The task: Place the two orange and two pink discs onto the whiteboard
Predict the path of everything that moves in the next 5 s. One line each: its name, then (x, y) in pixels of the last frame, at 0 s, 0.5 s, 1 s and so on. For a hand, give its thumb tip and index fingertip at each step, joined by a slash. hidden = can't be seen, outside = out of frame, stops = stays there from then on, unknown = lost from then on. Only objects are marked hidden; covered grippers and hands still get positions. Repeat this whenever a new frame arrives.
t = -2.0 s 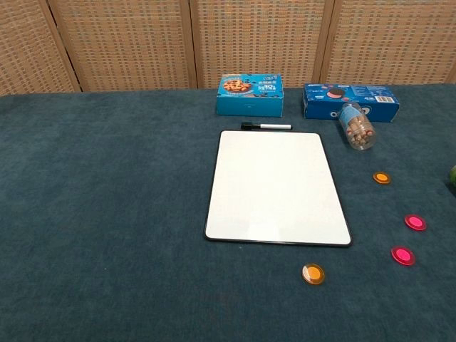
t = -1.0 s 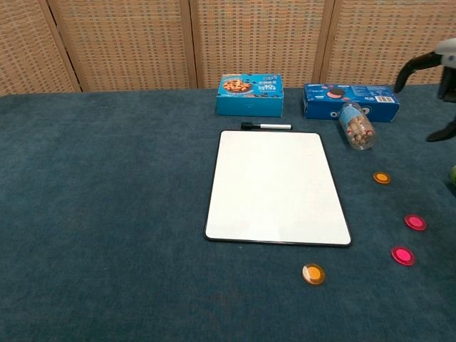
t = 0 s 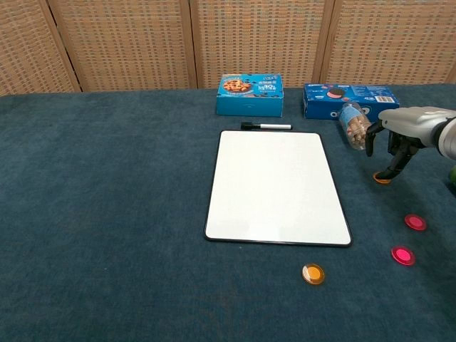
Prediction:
orange disc: (382, 177) (382, 177) (382, 177) (382, 177) (382, 177) (382, 179) (342, 145) (285, 167) (262, 177) stops
grey robot hand: (378, 177)/(369, 155) (382, 182)/(374, 161) (387, 184)/(378, 165) (387, 184)/(379, 167) (385, 185)/(378, 170) (385, 186)/(380, 171) (345, 154)/(341, 138) (291, 169)/(283, 145) (273, 171)/(261, 140) (361, 190)/(345, 167) (407, 217)/(392, 197)

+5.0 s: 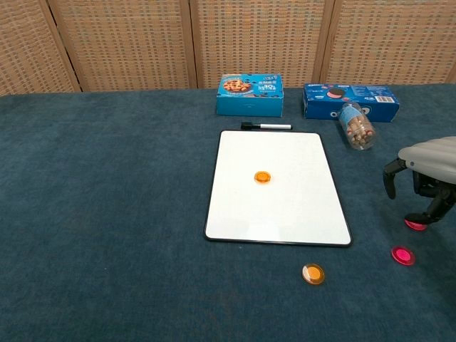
pink disc: (415, 222) (415, 222) (416, 223) (416, 224) (418, 225) (408, 217) (365, 184) (315, 169) (310, 180) stops
grey robot hand: (407, 217)/(392, 197) (420, 226)/(405, 206) (423, 232)/(408, 212) (424, 233)/(409, 214) (425, 235)/(414, 216) (415, 227)/(405, 208) (371, 194)/(364, 176) (321, 176)/(315, 158) (336, 186)/(323, 162) (395, 225)/(377, 201) (419, 252)/(402, 229)

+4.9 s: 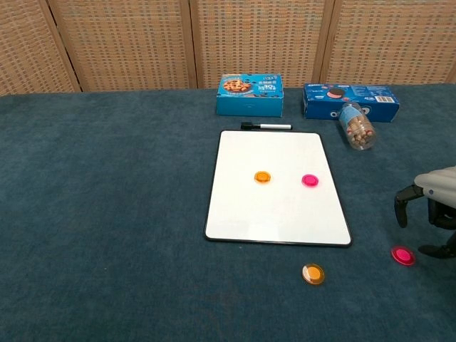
pink disc: (403, 256) (403, 256) (403, 256) (403, 256) (402, 255) (402, 252) (370, 214) (308, 191) (309, 205) stops
grey robot hand: (420, 249)/(403, 226) (415, 261)/(398, 239) (411, 265)/(394, 242) (407, 267)/(390, 244) (408, 268)/(391, 246) (405, 265)/(393, 244) (373, 227)/(363, 207) (306, 201)/(301, 185) (311, 212)/(294, 183) (336, 252)/(312, 221) (343, 285)/(318, 253)

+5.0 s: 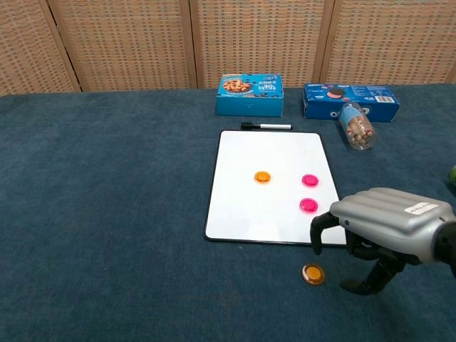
orange disc: (313, 274) (313, 274) (313, 274) (313, 274) (316, 278) (311, 272) (287, 235) (267, 208) (259, 193) stops
grey robot hand: (343, 285)/(318, 253) (329, 286)/(308, 257) (323, 286)/(304, 260) (322, 289)/(304, 265) (323, 290)/(309, 268) (318, 285)/(305, 262) (293, 248)/(282, 226) (271, 219)/(263, 199) (263, 203)/(256, 186) stops

